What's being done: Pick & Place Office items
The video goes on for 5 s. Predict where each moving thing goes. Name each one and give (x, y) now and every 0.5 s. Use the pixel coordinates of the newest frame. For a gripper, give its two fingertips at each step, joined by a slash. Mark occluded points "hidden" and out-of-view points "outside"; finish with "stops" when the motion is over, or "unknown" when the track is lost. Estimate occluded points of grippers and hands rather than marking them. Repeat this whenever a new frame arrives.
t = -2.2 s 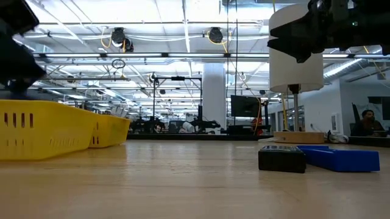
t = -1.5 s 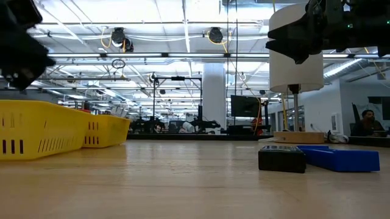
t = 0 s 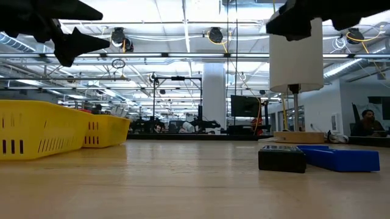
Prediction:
bright blue box: (338, 158) (338, 158) (338, 158) (333, 158) (291, 151) (291, 151) (291, 151) (297, 153) (300, 154) (295, 151) (290, 147)
black box with printed top: (282, 159) (282, 159) (282, 159) (282, 159) (282, 159) (282, 159) (282, 159) (279, 159) (267, 161) stops
robot's left gripper: (110, 43)/(103, 16) (116, 47)/(112, 25) (115, 49)/(110, 27) (114, 53)/(110, 29) (114, 54)/(110, 29) (114, 54)/(110, 30) (113, 57)/(110, 32) stops
robot's right gripper: (296, 11)/(267, 28) (337, 53)/(299, 74) (389, 106)/(334, 128) (373, 142)/(331, 150) (274, 124)/(269, 121) (290, 127)/(275, 126) (271, 117)/(270, 105) (290, 148)/(283, 139) (314, 131)/(298, 134) (317, 116)/(285, 117) (320, 151)/(290, 144)

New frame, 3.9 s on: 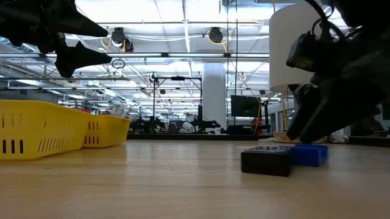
bright blue box: (301, 155) (296, 151) (291, 148) (286, 145) (286, 145) (281, 125) (268, 82) (250, 38) (238, 15) (235, 4) (236, 4)
robot's left gripper: (112, 59)/(108, 34) (112, 59)/(108, 34) (112, 59)/(108, 34) (112, 59)/(108, 34) (112, 59)/(108, 34) (112, 60)/(108, 35) (112, 59)/(109, 33) (117, 45)/(108, 16) (143, 27)/outside outside (227, 20)/outside
robot's right gripper: (302, 135)/(290, 134) (319, 111)/(291, 116) (325, 151)/(292, 143) (311, 153)/(291, 148) (296, 151)/(286, 148) (291, 141)/(287, 141) (274, 83)/(271, 86) (255, 44)/(252, 48) (239, 13)/(237, 19) (238, 7)/(236, 13) (239, 7)/(237, 13)

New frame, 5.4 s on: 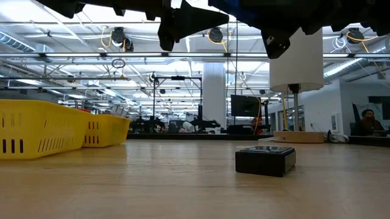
bright blue box: (236, 6) (237, 8) (237, 8) (237, 9) (237, 9) (237, 9) (238, 9) (227, 8) (175, 4) (123, 0) (63, 44)
robot's left gripper: (229, 18)/outside (229, 18)/outside (230, 15)/outside (230, 15)/outside (230, 16)/outside (230, 15)/outside (232, 6)/outside (232, 3)/outside outside outside (26, 42)/(20, 32)
robot's right gripper: (240, 9)/(237, 16) (240, 12)/(237, 18) (240, 12)/(237, 18) (240, 13)/(238, 19) (240, 13)/(238, 20) (241, 15)/(238, 21) (241, 15)/(238, 21) (243, 15)/(239, 24) (260, 9)/(251, 24) outside/(249, 4) (239, 15)/(236, 23)

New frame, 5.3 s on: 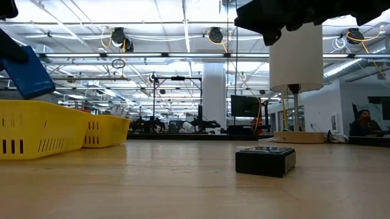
black box with printed top: (266, 162) (266, 162) (266, 162) (266, 162) (266, 162) (260, 161) (258, 161) (260, 162) (262, 162) (264, 162) (257, 162)
robot's left gripper: (29, 66)/(26, 59) (21, 69)/(17, 60) (25, 74)/(16, 52) (39, 78)/(30, 52) (48, 78)/(43, 57) (50, 72)/(40, 48) (50, 71)/(41, 49) (50, 72)/(41, 47) (50, 71)/(41, 48) (50, 72)/(41, 48) (55, 74)/(48, 50)
robot's right gripper: (239, 15)/(236, 22) (239, 15)/(236, 23) (239, 15)/(236, 23) (242, 3)/(237, 13) (280, 60)/(243, 78) (292, 148)/(249, 148) (229, 138)/(225, 138) (267, 138)/(237, 141) (293, 116)/(245, 125) (293, 153)/(253, 150) (284, 151)/(250, 149)

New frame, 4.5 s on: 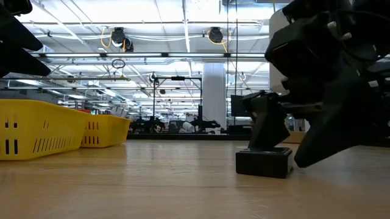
black box with printed top: (264, 162) (257, 162) (246, 163) (233, 114) (220, 66) (212, 35) (212, 33) (212, 32) (202, 23) (148, 13) (63, 33)
robot's left gripper: (50, 72)/(41, 48) (55, 74)/(48, 50) (57, 75)/(51, 52) (61, 71)/(56, 46) (110, 50)/(113, 23) (159, 58)/(165, 30) (199, 32)/outside (201, 36)/(209, 10) (204, 26)/(206, 19) outside (46, 52)/(40, 43)
robot's right gripper: (293, 153)/(253, 150) (284, 151)/(250, 149) (270, 158)/(246, 155) (240, 49)/(224, 55) (220, 45)/(217, 41) (221, 43)/(219, 36) (221, 42)/(219, 36) (221, 43)/(219, 37) (221, 42)/(220, 37) (232, 22)/(230, 32) (253, 21)/(250, 32)

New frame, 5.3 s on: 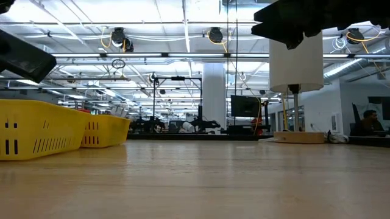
robot's left gripper: (12, 55)/(4, 47) (28, 72)/(24, 67) (34, 75)/(28, 67) (22, 82)/(13, 73) outside (115, 12)/(113, 5) (107, 30)/(103, 23) (104, 42)/(101, 36) (104, 43)/(101, 37) (103, 51)/(100, 46) (103, 60)/(100, 55)
robot's right gripper: (255, 18)/(252, 31) (255, 18)/(252, 31) (255, 19)/(252, 31) (255, 20)/(252, 32) (255, 20)/(252, 32) (256, 15)/(253, 26) (280, 18)/(272, 31) (319, 18)/(303, 35) (321, 38)/(308, 51) (318, 48)/(307, 59) (327, 53)/(311, 65)

